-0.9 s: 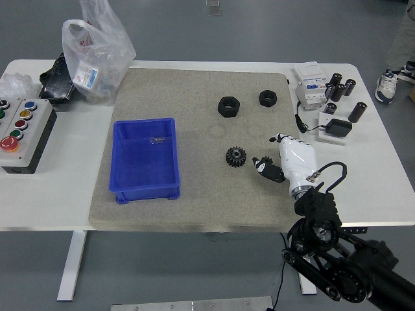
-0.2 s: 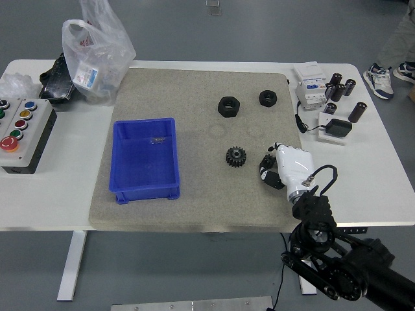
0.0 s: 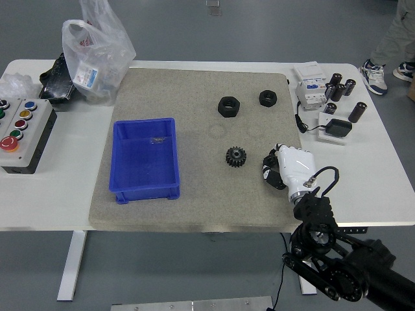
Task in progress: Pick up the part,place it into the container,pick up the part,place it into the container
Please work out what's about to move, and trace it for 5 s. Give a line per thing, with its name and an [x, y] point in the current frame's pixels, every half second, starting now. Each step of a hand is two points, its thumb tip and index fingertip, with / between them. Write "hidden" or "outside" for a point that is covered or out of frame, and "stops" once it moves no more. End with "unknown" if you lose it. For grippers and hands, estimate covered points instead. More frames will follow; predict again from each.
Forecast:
small black gear: [269, 161] [231, 130] [149, 162] [145, 165] [144, 154] [145, 153] [143, 171] [143, 181] stops
white and black robot hand: [265, 165]/[271, 153] [227, 133]/[232, 121] [147, 167]/[147, 154] [143, 169]/[143, 156] [143, 160]/[141, 145] [145, 159]/[143, 143] [148, 159]/[144, 139] [185, 146]/[183, 122] [213, 156]/[216, 122] [219, 173]/[229, 137] [227, 165]/[234, 141]

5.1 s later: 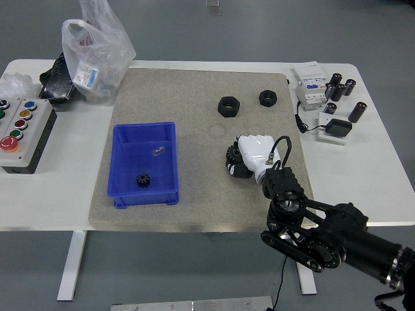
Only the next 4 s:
large black gear: [236, 155] [194, 146] [160, 150] [156, 155] [159, 161] [163, 167] [161, 177] [159, 183] [159, 183]
white and black robot hand: [228, 163]/[235, 142] [188, 157]/[192, 133] [155, 162]/[158, 135] [153, 168]/[153, 140] [155, 165]/[153, 135] [188, 138]/[189, 105] [249, 115]/[259, 87] [280, 111]/[289, 94] [286, 106]/[294, 92]

